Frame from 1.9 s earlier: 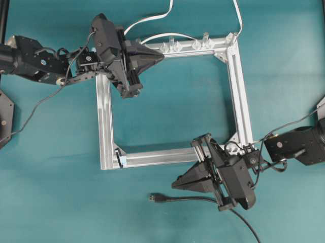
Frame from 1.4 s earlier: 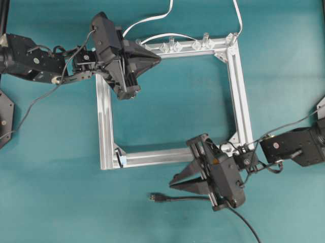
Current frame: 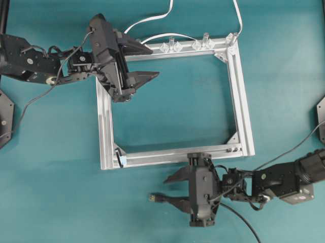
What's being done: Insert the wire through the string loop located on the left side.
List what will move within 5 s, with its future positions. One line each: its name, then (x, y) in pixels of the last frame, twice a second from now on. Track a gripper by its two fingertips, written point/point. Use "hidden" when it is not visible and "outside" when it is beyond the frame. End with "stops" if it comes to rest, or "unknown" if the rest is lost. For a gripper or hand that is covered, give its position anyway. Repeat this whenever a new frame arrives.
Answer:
black USB cable: (209, 200) (209, 200) (209, 200) (209, 200) (209, 200) (209, 200) (209, 202) (209, 204) (215, 199) (223, 191) (230, 184)
robot's left gripper: (151, 48)/(160, 77) (151, 48)/(160, 77) (150, 50)/(159, 79) (149, 51)/(158, 80) (149, 51)/(158, 80) (149, 51)/(158, 80) (150, 53)/(158, 82) (150, 56)/(158, 85) (150, 56)/(158, 86) (150, 57)/(158, 86) (146, 57)/(154, 87)
robot's right gripper: (164, 203)/(164, 182) (161, 213)/(162, 184) (164, 212)/(166, 184) (166, 213)/(167, 190) (168, 216)/(169, 194) (179, 214)/(179, 193) (182, 208)/(182, 204) (182, 208)/(182, 204) (186, 205)/(186, 201) (191, 199)/(191, 194) (186, 176)/(186, 172)

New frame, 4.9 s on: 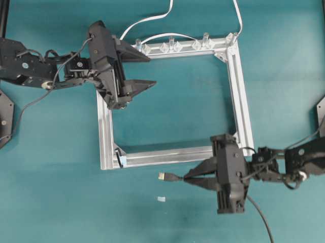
black USB cable: (229, 186) (236, 177) (238, 172) (240, 168) (241, 167) (240, 166) (239, 164) (238, 164) (227, 164) (214, 164) (202, 164)
robot's left gripper: (149, 57)/(156, 86) (139, 61)/(146, 90) (136, 66)/(142, 96) (124, 79)/(124, 111) (107, 111)/(100, 142) (103, 121)/(98, 153) (99, 135)/(95, 167) (104, 140)/(100, 174) (104, 140)/(101, 175) stops
robot's right gripper: (187, 183)/(187, 178) (187, 167)/(187, 162) (187, 163)/(187, 158) (188, 158)/(188, 153) (189, 157)/(188, 152) (188, 156)/(188, 151) (188, 152)/(187, 147) (189, 154)/(188, 149) (173, 158)/(173, 154) (156, 157)/(156, 152) (144, 159)/(144, 155)

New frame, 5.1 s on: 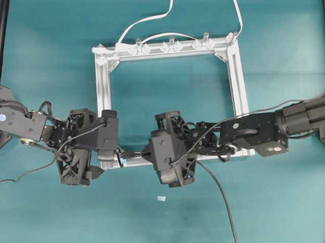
black USB cable: (200, 164) (193, 163) (188, 162) (185, 161) (185, 161) (185, 163) (184, 164) (179, 168) (174, 172) (170, 176) (177, 193)
robot's left gripper: (106, 141)/(103, 175) (106, 140)/(103, 175) (108, 141)/(105, 175) (112, 142)/(109, 176) (114, 150)/(113, 168) (114, 152)/(113, 163) (112, 152)/(112, 163) (106, 151)/(106, 161) (92, 150)/(92, 161) (79, 158)/(78, 169) (60, 157)/(60, 167)
robot's right gripper: (142, 159)/(142, 155) (135, 160)/(134, 156) (127, 158)/(127, 154) (124, 159)/(124, 154) (124, 159)/(124, 154) (124, 159)/(124, 155) (126, 167)/(123, 146) (136, 167)/(133, 142) (151, 164)/(148, 140) (166, 163)/(162, 138) (170, 162)/(166, 138)

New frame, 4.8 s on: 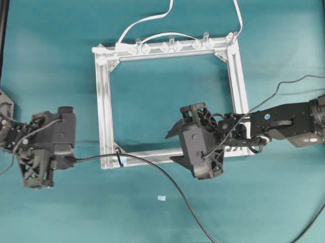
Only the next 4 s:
black USB cable: (172, 180) (182, 206) (185, 214) stops
robot's left gripper: (72, 157)/(71, 167) (56, 156)/(55, 167) (51, 145)/(49, 175) (52, 146)/(50, 174) (63, 139)/(59, 169) (58, 115)/(54, 144) (49, 100)/(48, 129) (49, 99)/(47, 129) unknown
robot's right gripper: (170, 162)/(166, 138) (171, 162)/(166, 138) (170, 162)/(166, 138) (170, 162)/(166, 138) (170, 156)/(166, 130) (181, 141)/(180, 114) (182, 125)/(184, 98) (182, 125)/(184, 99) unknown

